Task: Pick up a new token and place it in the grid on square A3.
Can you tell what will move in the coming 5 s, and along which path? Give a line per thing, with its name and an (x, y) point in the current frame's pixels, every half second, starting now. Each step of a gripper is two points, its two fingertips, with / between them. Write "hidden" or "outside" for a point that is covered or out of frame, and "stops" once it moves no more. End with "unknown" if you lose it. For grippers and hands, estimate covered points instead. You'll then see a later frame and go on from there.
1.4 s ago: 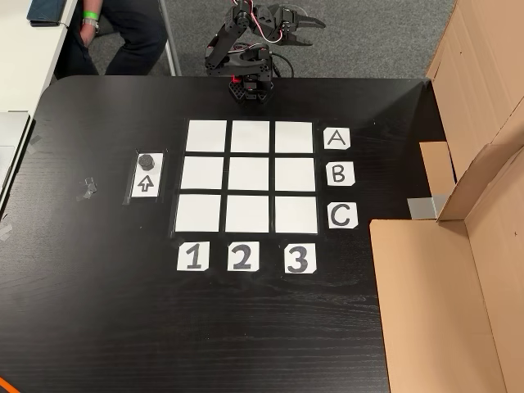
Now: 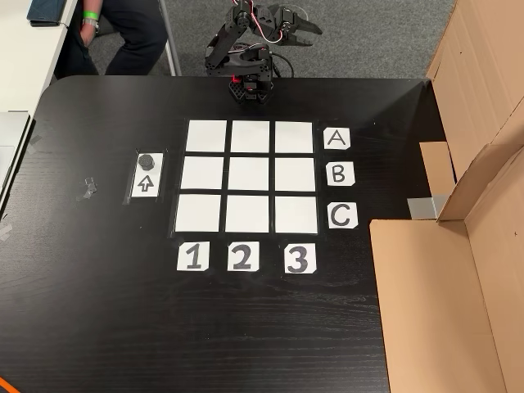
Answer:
gripper: (314, 44)/(320, 36) (315, 45)/(326, 31) (323, 56)/(334, 45) (321, 80)/(330, 76) (265, 123)/(260, 125) (209, 136)/(193, 140) (181, 138)/(162, 143) (165, 147)/(145, 152) (154, 155)/(134, 161) (154, 158)/(134, 164) (154, 160)/(134, 166)

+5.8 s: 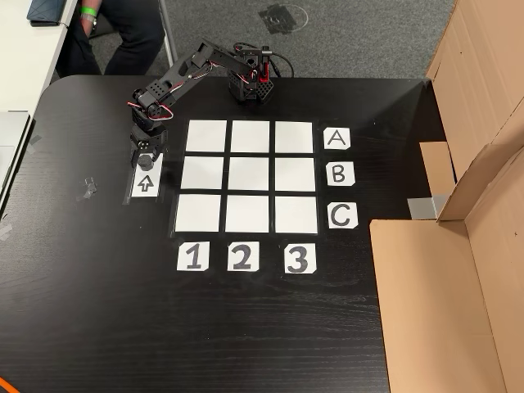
dark round token: (145, 161) (145, 161) (146, 161) (147, 160) (152, 152) (201, 154) (237, 141) (272, 128) (286, 126) stops
gripper: (154, 162)/(139, 167) (153, 163)/(140, 167) (154, 163)/(143, 166) (154, 162)/(145, 165) (160, 157)/(150, 161) (208, 154)/(202, 161) (262, 141)/(262, 150) (283, 123)/(288, 130) (283, 129)/(289, 135) stops

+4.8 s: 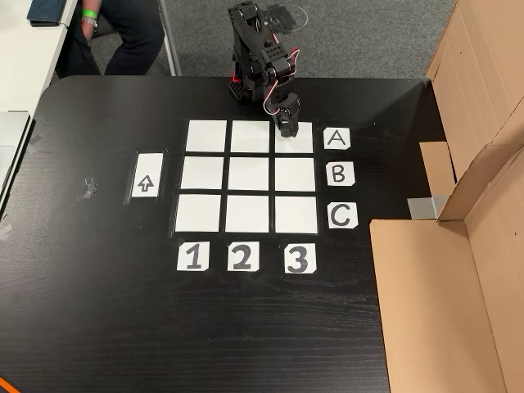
gripper: (282, 131)/(291, 135) (284, 129)/(292, 133) (282, 130)/(290, 133) (284, 131)/(293, 134) (285, 131)/(294, 134) (285, 131)/(301, 137) (287, 122)/(309, 129) (280, 116)/(293, 121) (257, 79)/(257, 71) (241, 48)/(237, 27) (244, 49)/(240, 27)

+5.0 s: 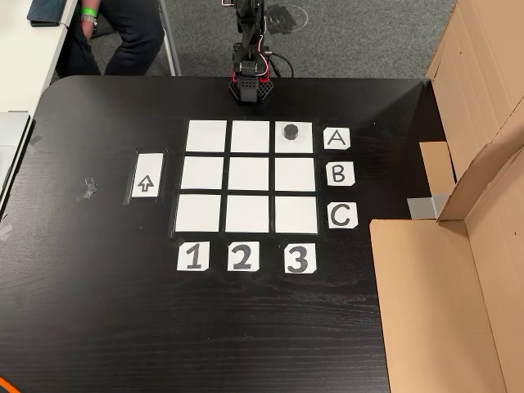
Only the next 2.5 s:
gripper: (244, 49)/(240, 27) (245, 56)/(241, 38) (246, 74)/(240, 58) (256, 90)/(253, 81) (294, 75)/(311, 61) (306, 65)/(331, 47)

